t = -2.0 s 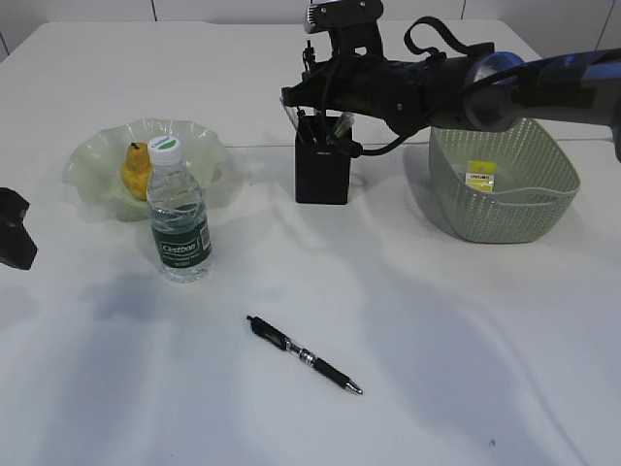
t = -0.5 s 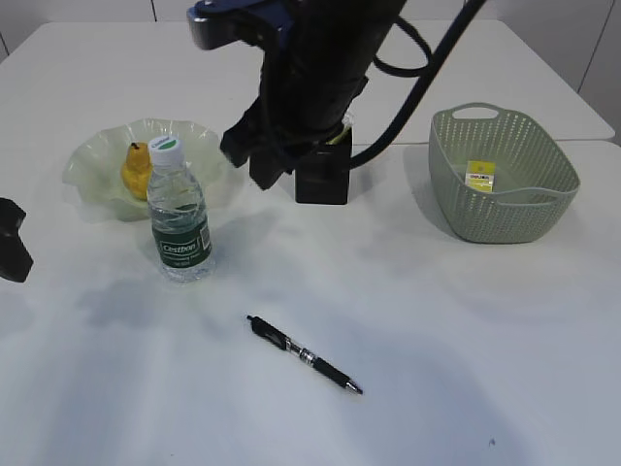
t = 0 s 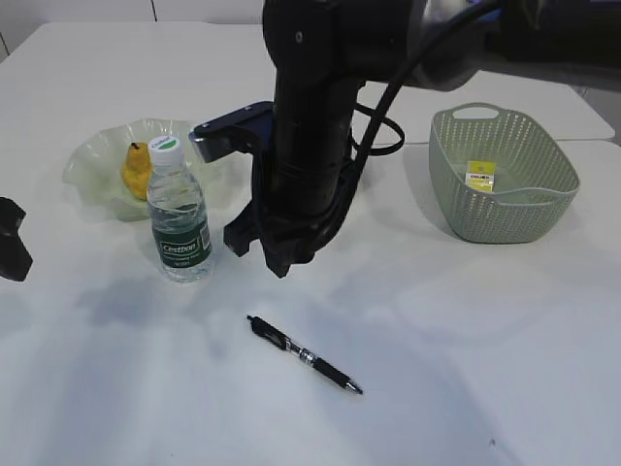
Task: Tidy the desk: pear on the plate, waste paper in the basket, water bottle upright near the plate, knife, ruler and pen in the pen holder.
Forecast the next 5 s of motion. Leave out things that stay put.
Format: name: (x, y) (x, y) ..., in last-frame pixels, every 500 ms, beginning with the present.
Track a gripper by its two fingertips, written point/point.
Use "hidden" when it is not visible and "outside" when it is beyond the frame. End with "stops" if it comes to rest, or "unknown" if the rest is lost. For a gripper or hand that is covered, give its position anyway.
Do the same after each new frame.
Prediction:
black retractable pen: (305, 354) (305, 354) (305, 354) (305, 354) (305, 354) (305, 354) (304, 355) (303, 355) (301, 356) (327, 297) (337, 220)
robot's right gripper: (279, 264)/(298, 250) (287, 320)/(305, 303) (280, 349)/(304, 323) (276, 342)/(301, 314) (278, 355)/(303, 327) (274, 358)/(299, 331) (273, 363)/(298, 335) (279, 356)/(291, 343) (287, 351)/(293, 344) (305, 298)/(312, 292) (360, 169)/(367, 167)

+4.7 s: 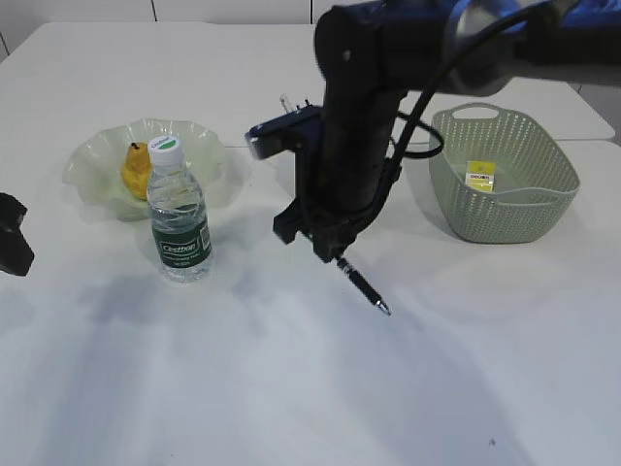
black retractable pen: (342, 263) (335, 195) (329, 127) (321, 70) (315, 74) (316, 108) (319, 146) stops
robot's left gripper: outside/(21, 265) outside/(21, 265) outside/(21, 265) outside/(23, 259) outside/(23, 258) outside/(16, 259) outside/(16, 259) outside/(16, 259) outside/(16, 259) outside/(9, 270) outside
robot's right gripper: (329, 252)/(336, 247) (354, 126)/(361, 124) (326, 104)/(333, 102) (317, 50)/(324, 49) (313, 64)/(319, 62) (311, 89)/(317, 88) (306, 109)/(320, 106) (309, 90)/(327, 86) outside outside outside

